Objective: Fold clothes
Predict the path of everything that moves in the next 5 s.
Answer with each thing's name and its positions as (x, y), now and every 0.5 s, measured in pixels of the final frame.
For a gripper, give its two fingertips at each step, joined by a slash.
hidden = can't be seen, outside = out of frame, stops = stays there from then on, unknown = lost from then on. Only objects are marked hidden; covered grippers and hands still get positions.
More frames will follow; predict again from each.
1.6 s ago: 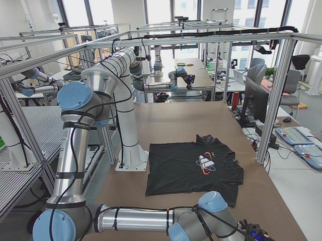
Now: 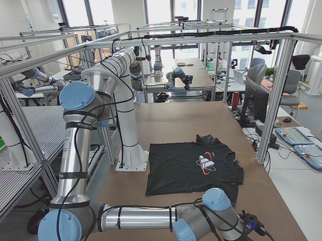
left gripper: outside outside (230, 215)/(229, 210) (233, 215)/(232, 211) (235, 213)/(234, 208) (235, 209)/(234, 205) (234, 204)/(234, 202) (230, 193)/(229, 192) (225, 181)/(224, 179) (221, 172)/(220, 171) (218, 171)/(217, 169)

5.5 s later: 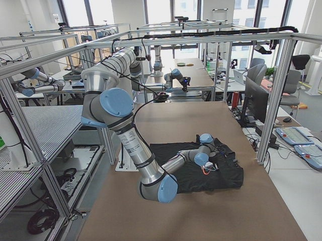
left gripper: (218, 171)/(217, 169) (218, 173)/(217, 170) (218, 174)/(217, 170) (217, 175)/(216, 170) (217, 175)/(215, 171) (216, 176)/(215, 171) (216, 176)/(214, 171) (215, 176)/(214, 172) (214, 176)/(212, 171) (213, 176)/(211, 171) (207, 175)/(205, 170)
right gripper: (184, 92)/(187, 92) (193, 101)/(194, 100) (201, 110)/(200, 108) (204, 120)/(204, 118) (208, 130)/(207, 128) (209, 135)/(209, 134) (207, 131)/(207, 130) (205, 131)/(206, 130) (208, 138)/(208, 137) (210, 145)/(209, 143) (205, 146)/(205, 144)

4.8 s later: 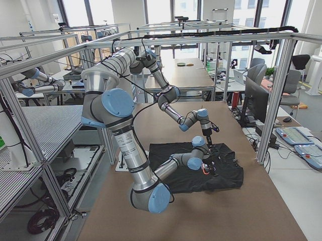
left gripper: (212, 176)/(210, 171) (199, 174)/(198, 169) (167, 179)/(167, 174) (156, 184)/(157, 180) (149, 190)/(149, 186) (142, 195)/(142, 192) (143, 191)/(143, 189) (143, 188)/(144, 186) (144, 184)/(144, 183) (144, 182)/(144, 180) (144, 181)/(144, 180)
right gripper: (211, 149)/(210, 147) (198, 144)/(197, 142) (180, 143)/(179, 141) (176, 143)/(176, 141) (175, 143)/(175, 141) (174, 144)/(174, 142) (173, 144)/(173, 142) (169, 144)/(169, 142) (157, 144)/(157, 143) (150, 144)/(150, 143) (150, 142)/(150, 141)

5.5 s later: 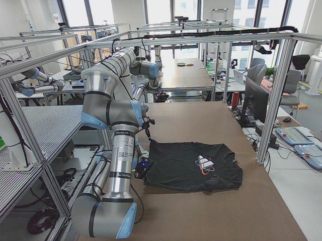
black printed T-shirt: (193, 166) (193, 164) (196, 164) (201, 164) (206, 165) (210, 165) (214, 167) (217, 168) stops
left gripper: (144, 180)/(144, 179) (142, 171)/(142, 170) (152, 167)/(152, 166) (173, 171)/(173, 169) (195, 176)/(196, 175) (212, 180)/(213, 178) (222, 183)/(223, 181) (232, 185)/(233, 184) (234, 181)/(236, 179) (227, 181)/(230, 179) (211, 188)/(213, 186)
right gripper: (150, 141)/(150, 140) (154, 135)/(154, 134) (164, 133)/(164, 132) (176, 131)/(176, 130) (188, 128)/(189, 127) (199, 128)/(200, 127) (207, 132)/(208, 131) (215, 137)/(216, 136) (217, 136)/(219, 135) stops

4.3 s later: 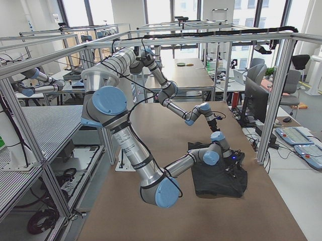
black printed T-shirt: (217, 170) (217, 170) (217, 170) (217, 170) (216, 170) (202, 172) (186, 174) (179, 175) stops
left gripper: (234, 178)/(236, 176) (218, 186)/(220, 183) (201, 193)/(204, 191) (191, 195)/(193, 193) (192, 188)/(193, 186) (178, 178)/(178, 177) (163, 169)/(162, 168) (158, 165)/(156, 164) (159, 167)/(158, 166) stops
right gripper: (217, 136)/(220, 134) (217, 136)/(220, 134) (218, 136)/(221, 135) (218, 136)/(221, 135) (218, 136)/(221, 136) (217, 135)/(221, 135) (217, 134)/(220, 134) (208, 135)/(211, 134) (190, 140)/(193, 139) (187, 141)/(189, 140) (186, 142)/(188, 141)

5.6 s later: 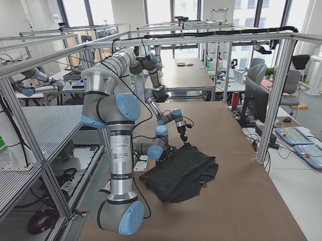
black printed T-shirt: (180, 174) (190, 168) (201, 164) (204, 165) (207, 166) (207, 166) (207, 166) (207, 166) (207, 166) (206, 167) (205, 168)
left gripper: (160, 168)/(159, 167) (162, 168)/(161, 167) (164, 168)/(163, 167) (167, 168)/(166, 167) (170, 169)/(169, 167) (174, 168)/(174, 166) (174, 167)/(175, 165) (173, 167)/(174, 165) (171, 167)/(172, 166) (169, 168)/(170, 167) (168, 170)/(169, 169)
right gripper: (185, 143)/(186, 143) (203, 141)/(204, 140) (219, 139)/(221, 138) (223, 139)/(226, 139) (226, 140)/(232, 141) (220, 136)/(225, 136) (216, 134)/(222, 134) stops

